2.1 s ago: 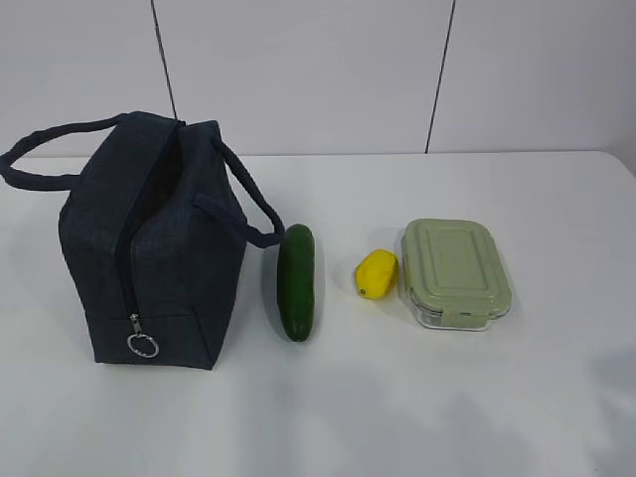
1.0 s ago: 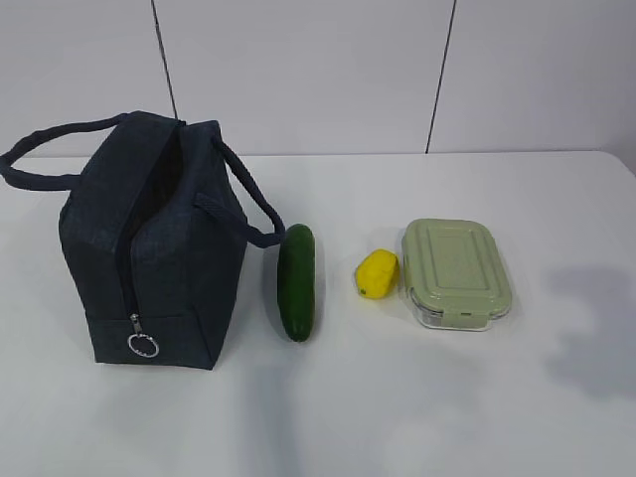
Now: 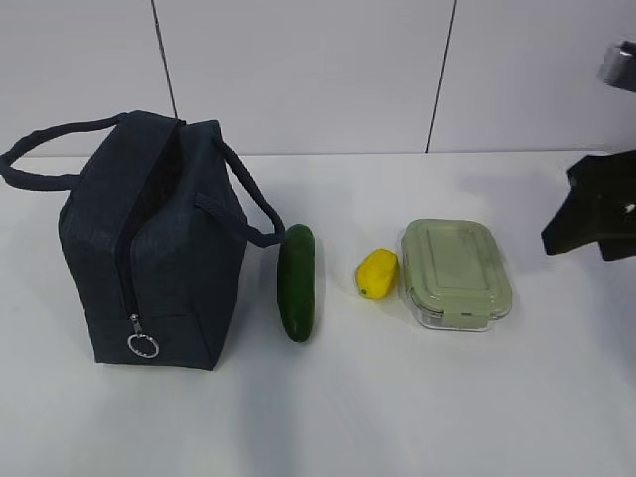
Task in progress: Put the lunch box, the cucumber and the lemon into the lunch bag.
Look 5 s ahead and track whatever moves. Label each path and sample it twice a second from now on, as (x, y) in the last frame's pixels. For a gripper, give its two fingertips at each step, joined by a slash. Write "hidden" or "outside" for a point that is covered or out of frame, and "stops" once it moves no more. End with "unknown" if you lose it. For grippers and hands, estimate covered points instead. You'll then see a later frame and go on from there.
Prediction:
robot's right gripper: (555, 247)/(606, 252) (504, 207)/(535, 227) (502, 217)/(524, 237) (507, 242)/(531, 259) (497, 245)/(521, 263) (496, 253)/(519, 267) (492, 245)/(518, 262) (488, 249)/(518, 269) (477, 265)/(503, 287) (475, 260)/(499, 281) (472, 263)/(492, 282)

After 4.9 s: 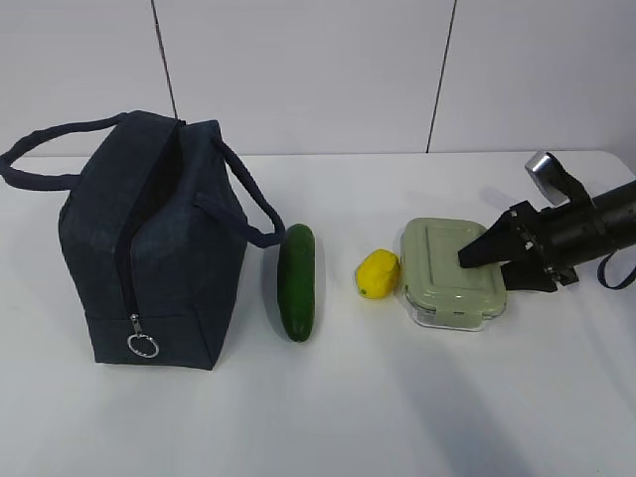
green-lidded lunch box: (453, 272) (447, 273) (445, 278) (444, 281) (444, 281) (446, 274) (452, 249) (458, 218) (461, 181) (456, 151) (447, 128)
robot's left gripper: outside outside outside outside outside outside outside outside outside outside (58, 121)/(95, 110)
robot's right gripper: (472, 263)/(493, 283) (472, 263)/(491, 281) (473, 264)/(488, 280) (472, 265)/(487, 280) (472, 264)/(486, 280) (472, 260)/(487, 276) (477, 242)/(492, 258) (486, 205)/(501, 222) (492, 162)/(507, 182) (491, 130)/(504, 153) (491, 110)/(502, 136)

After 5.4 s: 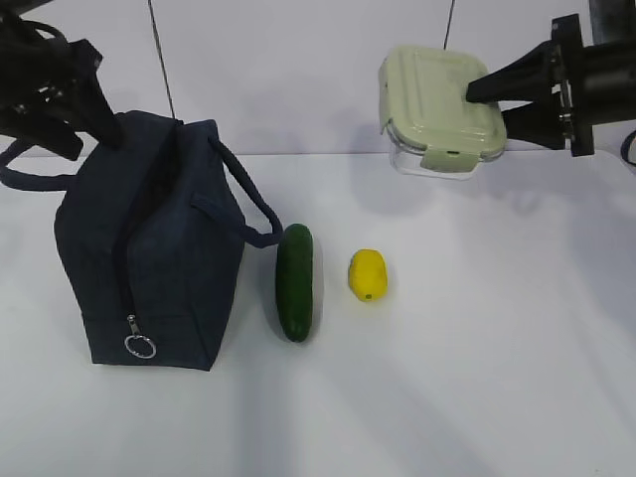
navy lunch bag: (151, 241) (150, 242) (161, 234) (173, 226) (175, 224) (176, 223) (176, 219) (172, 207) (190, 193) (194, 188) (190, 187)
green-lidded lunch box: (441, 111) (350, 102) (286, 87) (250, 78) (237, 85) (235, 102) (238, 123) (260, 157) (255, 168) (241, 174) (227, 182)
robot's left gripper: (85, 154)/(120, 145) (104, 188)/(130, 182) (134, 182)/(134, 182) (154, 155)/(154, 155) (158, 153)/(158, 153) (167, 150)/(167, 150) (171, 148)/(172, 148) (178, 143)/(178, 143) (207, 119)/(207, 119) (218, 103)/(218, 103) (225, 92)/(226, 92)
robot's right gripper: (472, 95)/(483, 122) (379, 84)/(389, 115) (323, 64)/(333, 101) (291, 46)/(300, 86) (274, 54)/(289, 91) (278, 81)/(293, 114) (278, 98)/(294, 130) (294, 138)/(314, 161) (288, 146)/(309, 168) (249, 136)/(271, 160) (230, 150)/(255, 168)

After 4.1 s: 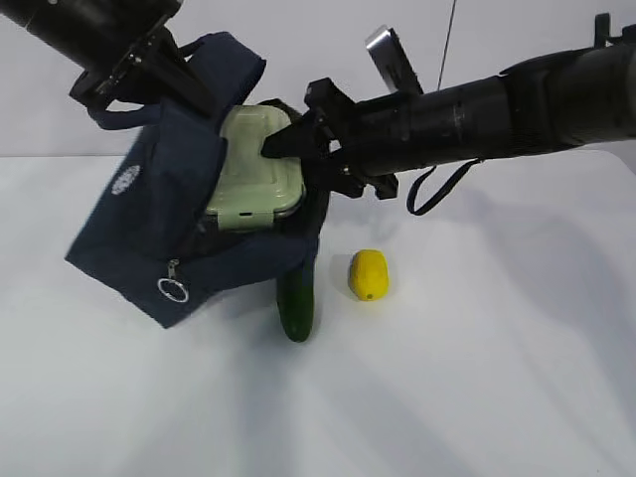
navy lunch bag: (197, 189) (193, 188) (189, 187) (185, 186) (184, 188) (184, 188) (183, 187) (184, 189) (196, 209) (208, 215) (228, 220)
green-lidded lunch box: (251, 168) (237, 176) (223, 184) (209, 192) (209, 195) (209, 197) (209, 197) (209, 197) (216, 210) (225, 222) (243, 249)
green cucumber: (296, 282) (296, 282) (296, 282) (296, 282) (296, 282) (296, 282) (296, 282) (296, 282) (299, 283) (315, 279) (329, 279)
robot's left gripper: (212, 114)/(213, 114) (222, 97)/(223, 97) (224, 94)/(224, 94) (220, 111)/(220, 111) (221, 112)/(221, 112) (221, 112)/(221, 112) (224, 109)/(224, 109) (224, 108)/(224, 108) (234, 137)/(234, 137) (241, 139)/(241, 139) (241, 142)/(241, 142)
robot's right gripper: (270, 147)/(292, 169) (238, 122)/(262, 145) (231, 165)/(255, 182) (221, 170)/(244, 189) (223, 181)/(247, 198) (223, 182)/(247, 199) (222, 181)/(246, 200) (221, 182)/(246, 200) (223, 183)/(247, 201) (230, 193)/(255, 209) (223, 190)/(251, 209)

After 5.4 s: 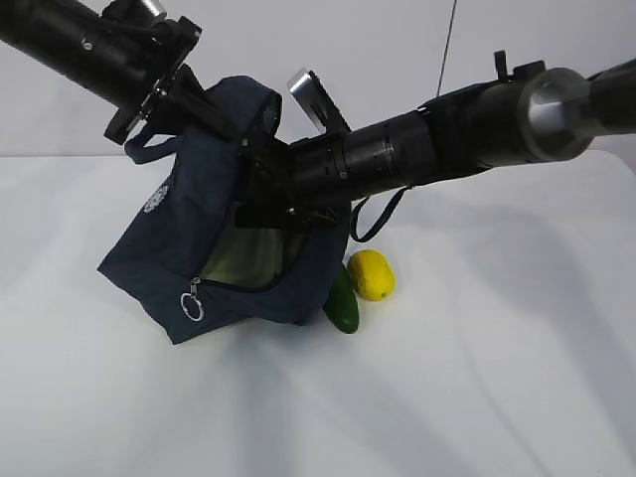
navy lunch bag: (226, 219) (209, 219) (181, 222) (175, 223) (172, 224) (161, 225) (152, 226) stops
green-lidded lunch box: (238, 248) (225, 240) hidden hidden hidden hidden hidden hidden hidden hidden hidden
robot's left gripper: (233, 138)/(233, 138) (202, 140)/(202, 140) (162, 173)/(162, 173) (152, 177)/(152, 177) (151, 177)/(152, 177) (124, 180)/(125, 179) (118, 180)/(119, 180) stops
robot's right gripper: (212, 193)/(239, 213) (225, 171)/(254, 186) (262, 168)/(294, 172) (314, 199)/(348, 194) (306, 228)/(343, 224) (308, 236)/(346, 230) (304, 241)/(342, 236) (301, 243)/(339, 238) (297, 252)/(334, 247) (296, 267)/(333, 262) (303, 273)/(328, 269)

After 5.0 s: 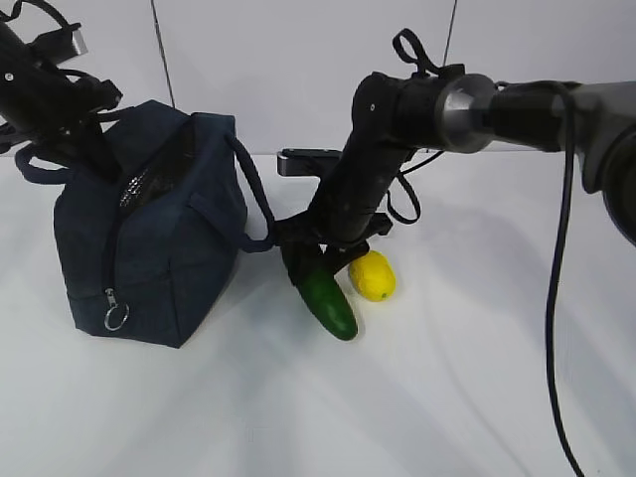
navy lunch bag: (152, 226) (152, 226) (148, 227) (148, 226) (150, 226) (152, 225) (158, 225) (164, 225) (166, 224) stops
green cucumber: (320, 286) (315, 262) (321, 245) (286, 186) (185, 139) (167, 120) (179, 147) (192, 173) (187, 185) (178, 192) (172, 197)
robot's left gripper: (118, 181)/(118, 180) (118, 181)/(118, 180) (111, 183)/(112, 183) (111, 183)/(112, 183) (117, 181)/(117, 181) (122, 179)/(122, 178) (126, 177)/(126, 177) stops
robot's right gripper: (303, 273)/(328, 269) (298, 250)/(322, 247) (305, 232)/(330, 229) (273, 174)/(301, 178) (166, 96)/(194, 121) (160, 96)/(183, 123) (168, 136)/(189, 160) (196, 156)/(219, 177) (199, 143)/(223, 167) (191, 137)/(225, 170) (195, 159)/(230, 194)

